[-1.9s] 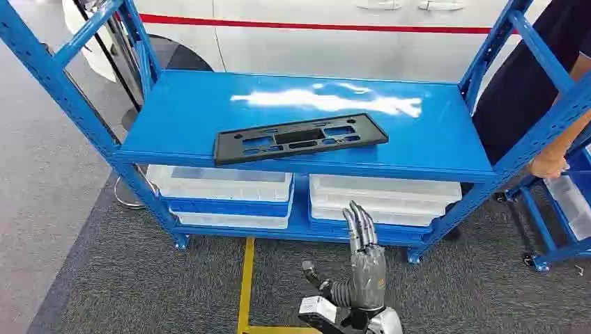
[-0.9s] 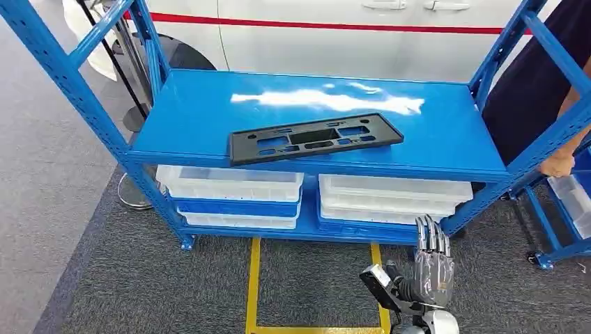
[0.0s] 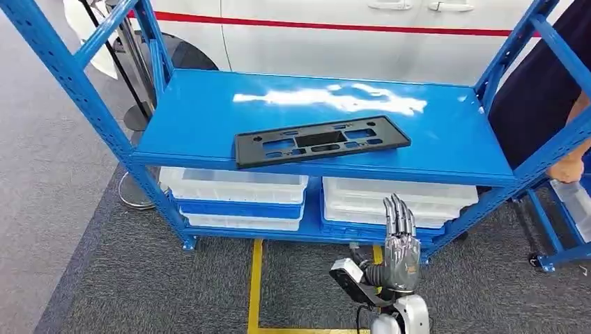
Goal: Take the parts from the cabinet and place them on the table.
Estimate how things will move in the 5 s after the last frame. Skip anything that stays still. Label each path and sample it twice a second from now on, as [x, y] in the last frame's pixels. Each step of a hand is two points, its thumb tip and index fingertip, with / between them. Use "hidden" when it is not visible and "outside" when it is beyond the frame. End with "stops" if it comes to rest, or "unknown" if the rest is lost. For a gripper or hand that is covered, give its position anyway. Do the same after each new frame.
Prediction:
black license plate bracket: [320, 141] [311, 149] [312, 159] [314, 168] [317, 188] [319, 209] [325, 209] [319, 207] [328, 207] [325, 202] [340, 197]
right five-fingered robot hand: [353, 244]/[386, 198] [338, 248]/[373, 200] [335, 249]/[367, 200] [332, 249]/[361, 200] [330, 246]/[354, 196] [329, 240]/[344, 189] [328, 238]/[338, 186] [325, 237]/[326, 186] [338, 232]/[330, 180] [343, 222]/[333, 171] [362, 218]/[359, 192]
standing person's hand: [582, 173]/[574, 181] [587, 176]/[580, 185] [589, 188]/[582, 196] [590, 200]/[585, 206] outside outside outside outside outside outside outside

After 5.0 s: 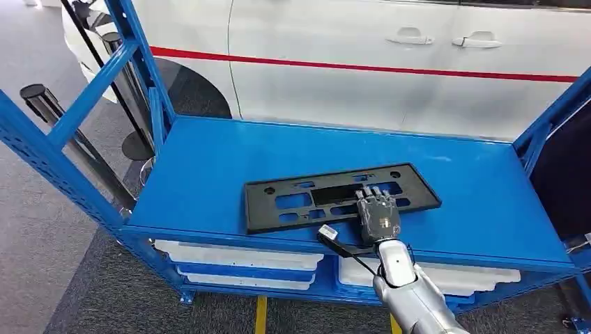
black license plate bracket: [340, 197] [346, 192] [319, 176] [407, 183] [451, 209] [434, 224] [408, 233] [412, 234] [426, 231] [430, 229] [432, 227]
right five-fingered robot hand: [362, 218]/[358, 192] [367, 215]/[365, 191] [351, 215]/[345, 193] [364, 224]/[375, 215] [368, 251]/[392, 245] [357, 270]/[383, 262] [345, 283]/[370, 274] [348, 285]/[376, 281] [358, 283]/[389, 286] [362, 282]/[395, 288] [363, 282]/[398, 289]

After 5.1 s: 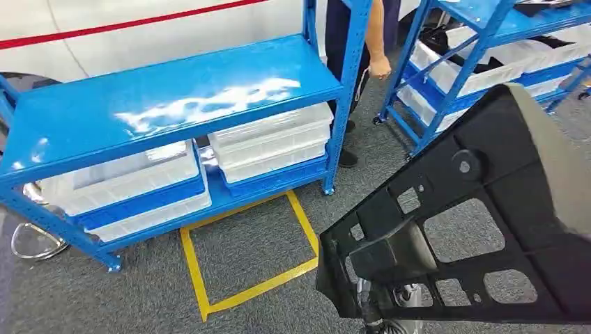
black license plate bracket: [432, 226] [429, 224] [426, 221] [423, 220] [425, 220] [427, 218] [428, 218] [431, 219] [430, 220] [426, 219] [422, 219]
standing person's hand: [390, 71]/[385, 77] [333, 64]/[329, 71] [276, 58]/[272, 65] [221, 54]/[218, 62] [174, 62]/[170, 69] [118, 81]/[113, 88] [61, 99]/[56, 106] outside outside outside outside

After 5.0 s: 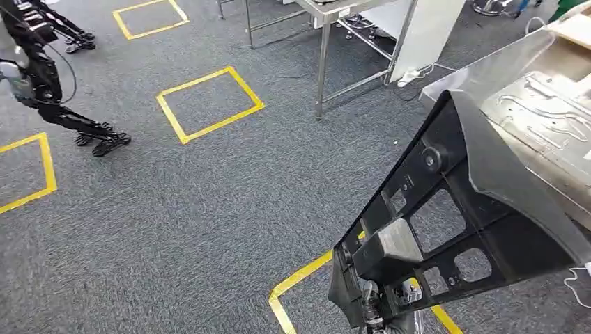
black license plate bracket: [422, 219] [420, 219] [417, 219] [413, 219] [409, 218] [406, 217] [393, 218] [366, 225] [357, 230] [348, 230] [330, 219]
right five-fingered robot hand: [369, 283]/[402, 288] [369, 284]/[400, 288] [369, 285]/[399, 288] [370, 284]/[398, 287] [368, 284]/[397, 285] [366, 285]/[393, 286] [361, 286]/[384, 285] [349, 286]/[373, 280] [346, 290]/[368, 280] [342, 292]/[363, 278] [346, 283]/[357, 259]

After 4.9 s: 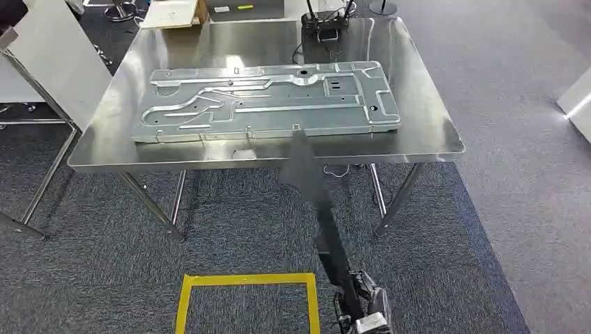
black license plate bracket: [327, 226] [342, 190] [368, 185] [355, 176] [338, 167] [323, 173] [316, 169] [313, 151] [310, 133] [310, 116] [312, 100]
right five-fingered robot hand: [340, 295]/[353, 273] [371, 232]/[373, 203] [386, 219]/[381, 188] [375, 206]/[367, 178] [363, 195]/[353, 169] [353, 202]/[346, 157] [342, 210]/[338, 153] [328, 212]/[326, 155] [315, 214]/[315, 157] [328, 237]/[334, 187] [360, 275]/[373, 236]

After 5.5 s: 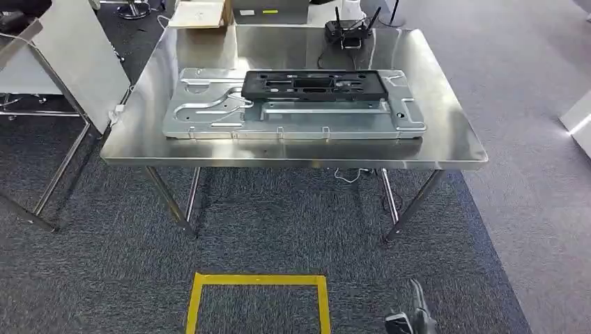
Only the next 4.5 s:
black license plate bracket: [315, 85] [310, 68] [349, 66] [394, 74] [439, 82] [480, 90] [534, 111] [582, 129] hidden hidden
robot's right hand: [400, 287] outside outside outside outside outside outside outside stops

